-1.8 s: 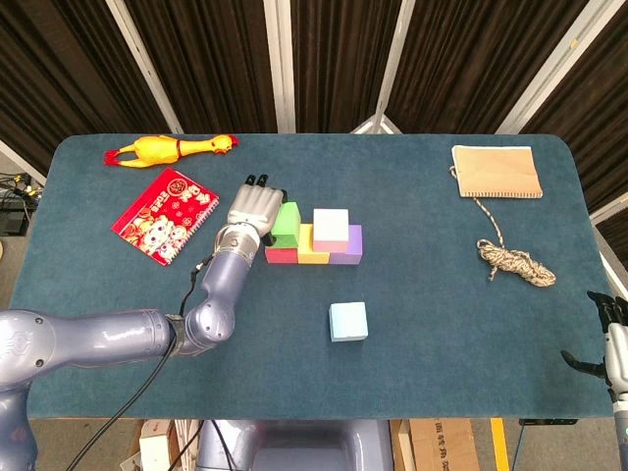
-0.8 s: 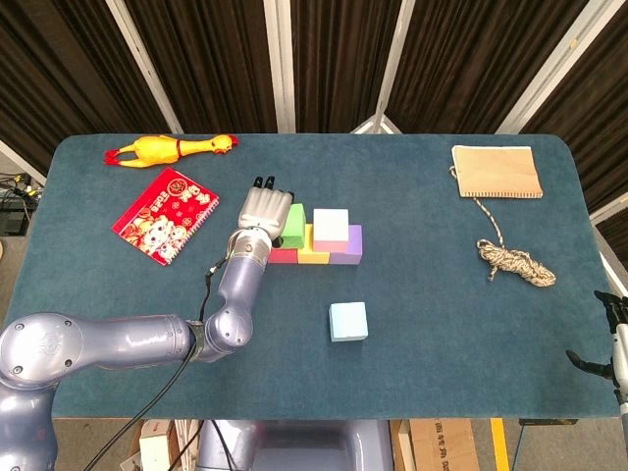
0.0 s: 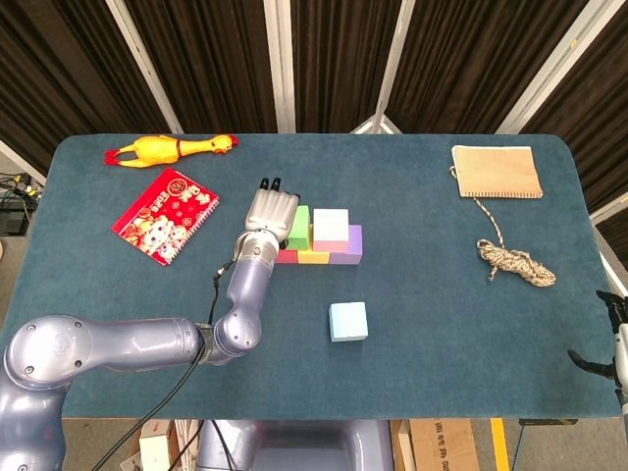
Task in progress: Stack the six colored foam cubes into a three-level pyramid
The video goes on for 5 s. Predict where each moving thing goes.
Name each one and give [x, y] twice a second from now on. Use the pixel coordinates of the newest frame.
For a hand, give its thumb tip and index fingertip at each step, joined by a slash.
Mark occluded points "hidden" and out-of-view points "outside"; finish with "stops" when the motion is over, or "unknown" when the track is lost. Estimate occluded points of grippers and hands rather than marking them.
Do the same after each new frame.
left robot hand: [286, 245]/[297, 200] [288, 245]/[299, 200] [289, 246]/[301, 201] [290, 247]/[303, 202] [290, 247]/[304, 202] [290, 247]/[304, 202] [291, 248]/[305, 200] [290, 250]/[306, 194] [277, 238]/[295, 173] [201, 231]/[213, 158] [99, 262]/[96, 187]
right robot hand: [568, 350]/[597, 291] [570, 350]/[599, 291] [571, 350]/[600, 290] [573, 350]/[602, 290] [573, 350]/[603, 290] [573, 350]/[603, 290] [573, 349]/[603, 290] [574, 349]/[605, 290] [569, 351]/[598, 291] [538, 356]/[555, 292] [480, 364]/[479, 299]

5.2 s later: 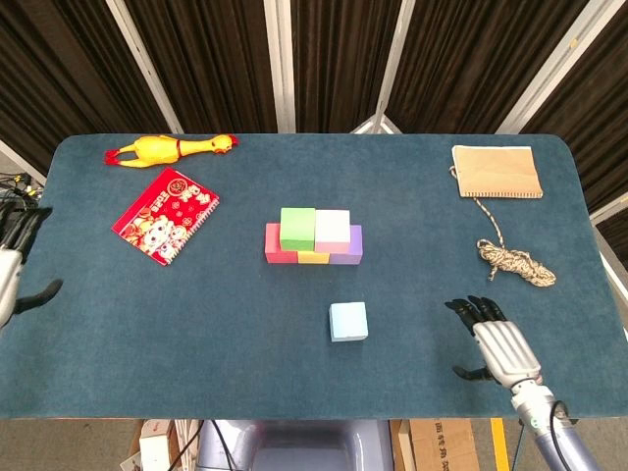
light blue foam cube: [348, 322] [348, 322] [348, 322] [348, 322] [348, 322] [348, 322] [348, 322] [361, 313] [417, 276] [433, 230] [374, 198]
left robot hand: [61, 282]/[51, 208] [38, 306]/[15, 239] [37, 311]/[13, 247] [41, 306]/[16, 243] [38, 303]/[11, 240] [35, 300]/[6, 237] [35, 298]/[4, 236] [33, 297]/[2, 235] [29, 296]/[0, 234] [21, 292]/[0, 231] [16, 291]/[0, 230]
right robot hand: [453, 368]/[446, 304] [434, 356]/[424, 291] [400, 357]/[387, 295] [377, 350]/[364, 291] [360, 345]/[349, 294] [353, 341]/[344, 296] [350, 341]/[344, 300] [361, 332]/[358, 290] [416, 299]/[420, 252] [431, 251]/[438, 204] [372, 214]/[376, 170]

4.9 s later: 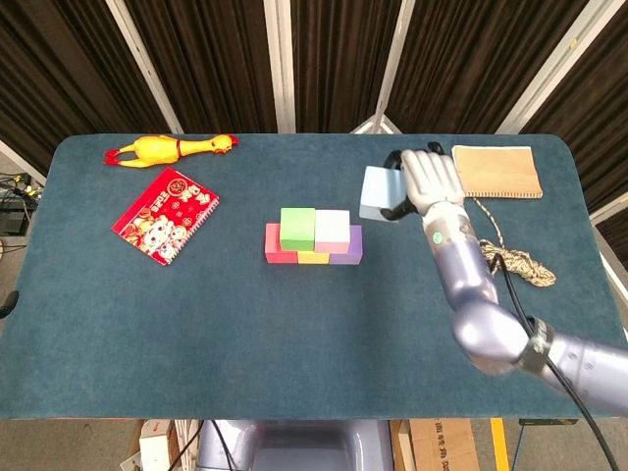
light blue foam cube: [383, 194] [338, 211] [324, 209] [314, 209] [312, 210] [307, 217] stops
right robot hand: [381, 211]/[386, 166] [337, 227]/[339, 185] [324, 225]/[325, 185] [314, 224]/[315, 184] [312, 225]/[313, 185] [307, 232]/[307, 193] stops

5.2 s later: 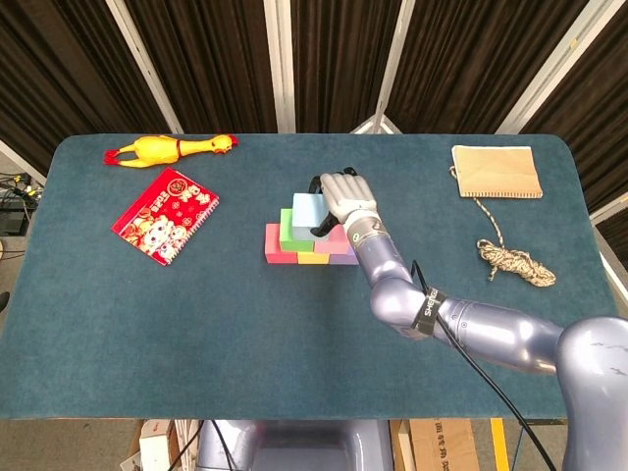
right robot hand: [311, 231]/[311, 192] [312, 229]/[310, 190] [313, 225]/[310, 187] [312, 227]/[308, 188] [314, 227]/[310, 188] [315, 229]/[311, 190] [316, 231]/[312, 191] [316, 235]/[311, 189] [316, 235]/[310, 184] [320, 231]/[314, 174] [429, 204]/[444, 129]

